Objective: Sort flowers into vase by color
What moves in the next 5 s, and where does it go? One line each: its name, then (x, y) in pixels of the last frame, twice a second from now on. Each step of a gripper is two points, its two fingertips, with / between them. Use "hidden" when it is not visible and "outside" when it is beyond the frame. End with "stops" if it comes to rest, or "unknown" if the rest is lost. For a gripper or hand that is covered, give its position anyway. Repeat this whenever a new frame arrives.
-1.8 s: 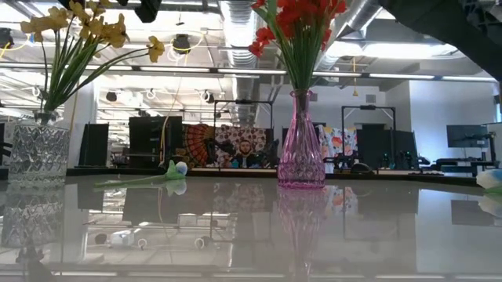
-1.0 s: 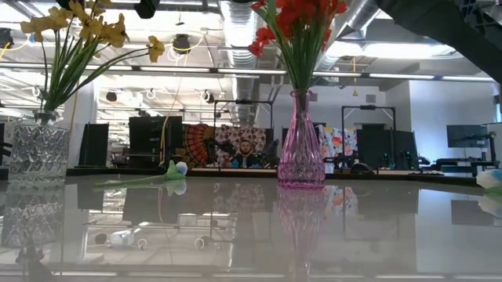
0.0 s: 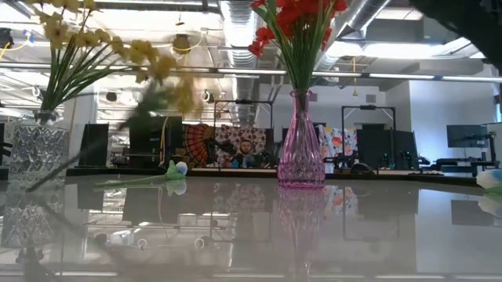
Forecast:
yellow flower bouquet: (135, 116) (139, 142) (141, 153) (141, 153) (141, 153) (141, 153) (141, 153) (141, 153) (165, 153) (129, 146) (103, 145)
yellow flower bouquet: (80, 65) (78, 64) (77, 64) (77, 64) (77, 64) (77, 64) (77, 64) (77, 64) (72, 64) (66, 64) (65, 64)
robot's left gripper: outside outside outside outside outside outside outside (24, 199)/(16, 197) (1, 208)/outside outside outside

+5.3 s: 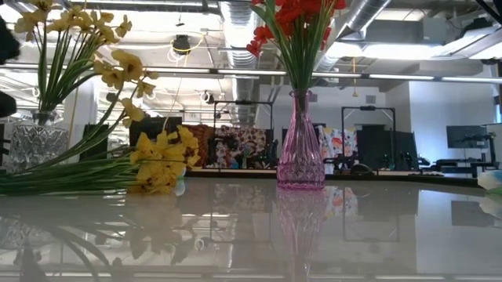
yellow flower bouquet: (102, 145) (102, 145) (104, 104) (115, 57) (129, 23) hidden hidden (106, 0) hidden hidden hidden
yellow flower bouquet: (65, 64) (65, 64) (65, 64) (70, 65) (76, 65) stops
robot's left gripper: outside outside outside (8, 80)/(7, 80) outside outside outside (94, 14)/(94, 14) outside outside outside

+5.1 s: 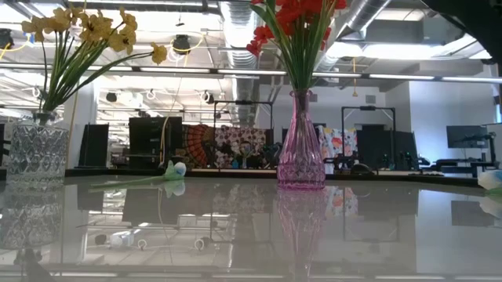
yellow flower bouquet: hidden hidden hidden hidden hidden hidden (75, 2) (77, 7) (80, 18) (78, 35) (75, 52)
robot's left gripper: outside outside outside outside outside outside outside (89, 4)/(89, 4) (75, 35)/(75, 35) (77, 59)/(77, 59) (78, 77)/(78, 77)

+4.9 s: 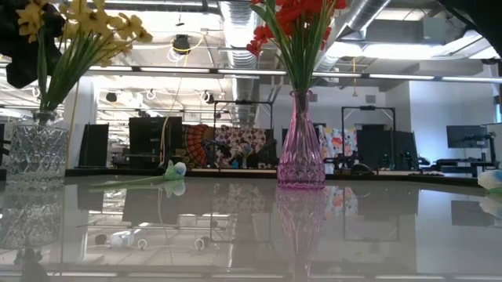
yellow flower bouquet: (74, 51) (76, 57) (84, 60) (96, 63) (95, 65) stops
yellow flower bouquet: (74, 63) (76, 63) (82, 62) (91, 60) (87, 59) stops
clear glass vase: (38, 151) (36, 151) (42, 151) (53, 151) (46, 151) (40, 150) stops
robot's left gripper: (78, 77)/(78, 77) (70, 79)/(70, 79) (82, 96)/(82, 95) (72, 99)/(72, 98) (64, 91)/(61, 84) outside outside outside outside outside outside
robot's right gripper: outside outside outside outside outside outside outside/(283, 21) outside outside outside outside

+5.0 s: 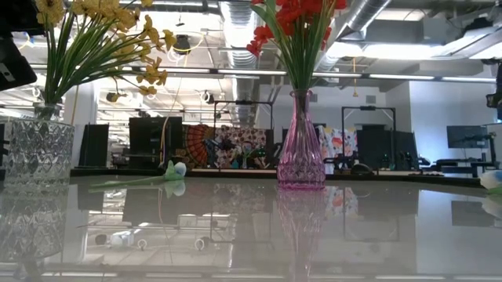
robot's left gripper: outside outside outside outside outside outside outside outside outside outside (86, 2)/(86, 2)

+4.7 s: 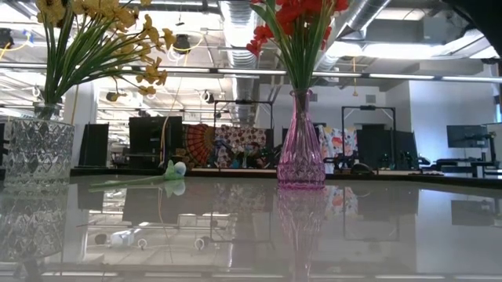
yellow flower bouquet: (94, 67) (94, 67) (94, 67) (96, 66) (99, 66) (100, 66) (93, 64) (85, 62) (78, 62) stops
yellow flower bouquet: (83, 57) (83, 57) (83, 57) (84, 58) (86, 59) (87, 59) (82, 58) (73, 56) (65, 53) stops
clear glass vase: (40, 150) (40, 150) (40, 150) (40, 150) (40, 150) (39, 150) (30, 150) (20, 149) (12, 149) stops
blue and white rose: hidden hidden hidden hidden hidden (118, 12) (120, 18) (113, 21) (98, 20) stops
robot's left gripper: outside (86, 5)/(86, 5) (83, 23)/(83, 23) (88, 34)/(88, 34) (88, 44)/(88, 44) (82, 47)/(82, 47) (72, 51)/(72, 51) (68, 52)/(68, 52) (57, 37)/(57, 37) stops

